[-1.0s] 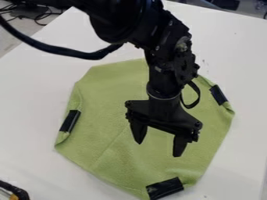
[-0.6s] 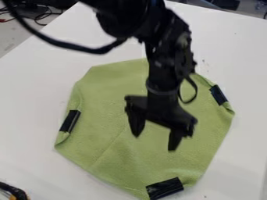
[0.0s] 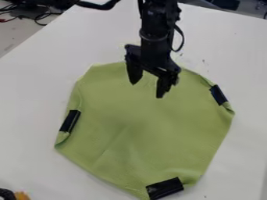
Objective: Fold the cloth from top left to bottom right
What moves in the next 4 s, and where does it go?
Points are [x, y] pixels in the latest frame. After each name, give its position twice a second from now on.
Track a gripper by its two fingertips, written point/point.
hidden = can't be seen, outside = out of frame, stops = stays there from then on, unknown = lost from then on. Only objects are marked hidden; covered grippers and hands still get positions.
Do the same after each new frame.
green cloth with black tape: [144, 122] [144, 122] [144, 122] [144, 122] [144, 115] [146, 120] [154, 142] [149, 151] [148, 153]
black robot gripper: [133, 84]/[159, 98] [130, 57]/[150, 70] [126, 60]/[144, 72] [133, 64]/[144, 72] [140, 51]/[146, 56] [152, 65]/[159, 68] [166, 139]/[176, 144] [161, 136]/[185, 146] [162, 121]/[200, 140]

